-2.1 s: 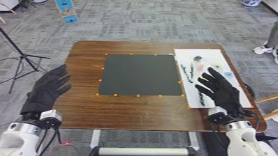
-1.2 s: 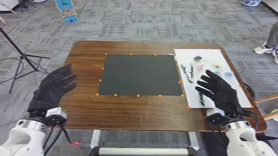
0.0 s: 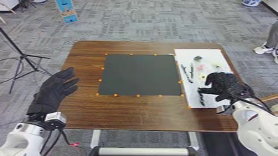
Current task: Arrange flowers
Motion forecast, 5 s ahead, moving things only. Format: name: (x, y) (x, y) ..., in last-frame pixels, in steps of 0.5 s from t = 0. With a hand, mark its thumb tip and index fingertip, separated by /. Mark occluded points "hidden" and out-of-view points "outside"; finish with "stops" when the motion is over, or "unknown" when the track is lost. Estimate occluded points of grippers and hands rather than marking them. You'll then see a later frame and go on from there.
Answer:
left hand: (61, 80)/(73, 68) (60, 79)/(71, 68) (58, 78)/(69, 67) (57, 78)/(68, 66) (56, 78)/(68, 66) (55, 77)/(66, 66) (54, 77)/(65, 65) stops
right hand: (199, 91)/(206, 84) (192, 94)/(199, 88) (199, 90)/(209, 86) (196, 98)/(205, 93) (192, 94)/(201, 88) (191, 93)/(199, 86) (192, 94)/(200, 87) (193, 94)/(200, 88) (194, 95)/(201, 89) (194, 94)/(198, 88) (192, 95)/(194, 88)

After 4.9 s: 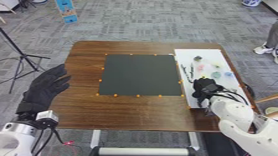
dark green leafy stem: (199, 99) (198, 100) (197, 101) (196, 101) (196, 102) (196, 103) (196, 103) (196, 102) (196, 101) (195, 101) (193, 101)
left hand: (53, 76)/(64, 65) (48, 74)/(61, 63) (45, 73)/(59, 62) (43, 73)/(58, 61) (42, 73)/(57, 61) (43, 73)/(58, 61) (43, 73)/(58, 62) (44, 74)/(59, 62) (45, 74)/(59, 63) (43, 73)/(58, 62) (39, 72)/(54, 61)
right hand: (193, 95)/(195, 88) (189, 95)/(191, 87) (186, 96)/(190, 88) (185, 98)/(192, 88) (187, 100)/(194, 90) (192, 104)/(199, 94) (192, 104)/(197, 93) (191, 101)/(194, 92) (190, 99)/(191, 90) (188, 96)/(190, 88) (189, 90)/(193, 82)

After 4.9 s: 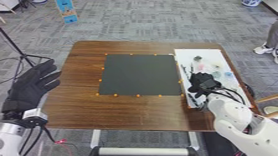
branching green sprig: (227, 94) hidden (227, 94) (227, 94) (227, 94) (227, 94) (227, 94) (226, 93) (225, 89) (224, 83) (224, 80)
wooden table: (150, 82) (150, 82) (150, 82) (150, 82) (150, 82) (150, 82) (150, 82) (149, 81) (149, 78) (149, 74) (149, 72)
left hand: (38, 71)/(53, 61) (41, 72)/(56, 61) (41, 72)/(57, 61) stops
right hand: (189, 90)/(192, 83) (191, 88)/(197, 81) (191, 100)/(199, 90) (193, 107)/(202, 97) (195, 111)/(204, 103) (191, 111)/(195, 104) (187, 110)/(188, 102) (180, 108)/(181, 100) (164, 103)/(165, 95) (155, 96)/(156, 88) (154, 92)/(156, 84)

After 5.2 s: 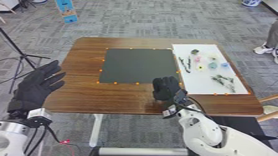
branching green sprig: (224, 82) (232, 99) stops
wooden table: (149, 74) (150, 85) (151, 82) stops
left hand: (43, 71)/(58, 61) (43, 72)/(58, 62) (44, 72)/(59, 62) (45, 70)/(60, 59) (43, 63)/(59, 51) (56, 55)/(72, 44) (56, 45)/(73, 35) (58, 43)/(75, 33) (59, 44)/(76, 34) (56, 46)/(73, 36) (54, 48)/(71, 38)
right hand: (154, 95)/(155, 87) (164, 76)/(165, 68) (151, 73)/(152, 64) (126, 75)/(125, 65) (114, 77)/(112, 65) (115, 81)/(113, 69) (113, 85)/(110, 72) (110, 88)/(107, 75) (109, 91)/(105, 78) (113, 88)/(108, 75) (114, 89)/(105, 73)

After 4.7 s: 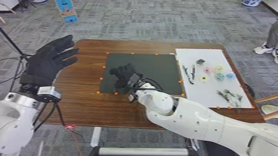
branching green sprig: (231, 98) (231, 98) (231, 98) (231, 98) (231, 98) (231, 99) (232, 100) (234, 102) (235, 103) (235, 103) (223, 96)
left hand: (54, 47)/(72, 36) (53, 49)/(71, 39) (53, 51)/(71, 40) (51, 54)/(68, 43) (49, 57)/(66, 46) (48, 59)/(65, 48) (47, 60)/(64, 50) stops
right hand: (116, 86)/(110, 72) (113, 90)/(103, 74) (107, 91)/(101, 75) (139, 79)/(142, 65) (179, 73)/(188, 61) (214, 85)/(224, 77) (224, 100)/(235, 94) (234, 99)/(246, 93) (236, 101)/(249, 96) (233, 106)/(242, 102) (224, 101)/(229, 96)

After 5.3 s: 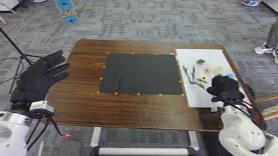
branching green sprig: (206, 86) (166, 70) (147, 79) (137, 82) (132, 81) (134, 80) (131, 81) stops
left hand: (45, 62)/(62, 52) (46, 62)/(63, 52) (47, 62)/(64, 51) (47, 60)/(64, 50) (46, 58)/(63, 47) (46, 58)/(63, 48) (46, 59)/(63, 49) (45, 60)/(62, 50) (9, 65)/(22, 52) (18, 67)/(32, 54) (36, 68)/(52, 55)
right hand: (207, 90)/(213, 85) (170, 74)/(174, 68) (150, 79)/(152, 73) (139, 81)/(140, 74) (133, 81)/(136, 72) (133, 80)/(137, 71) (129, 81)/(137, 71) (137, 65)/(139, 54) (176, 64)/(188, 51) (182, 70)/(187, 57) (179, 75)/(174, 62)

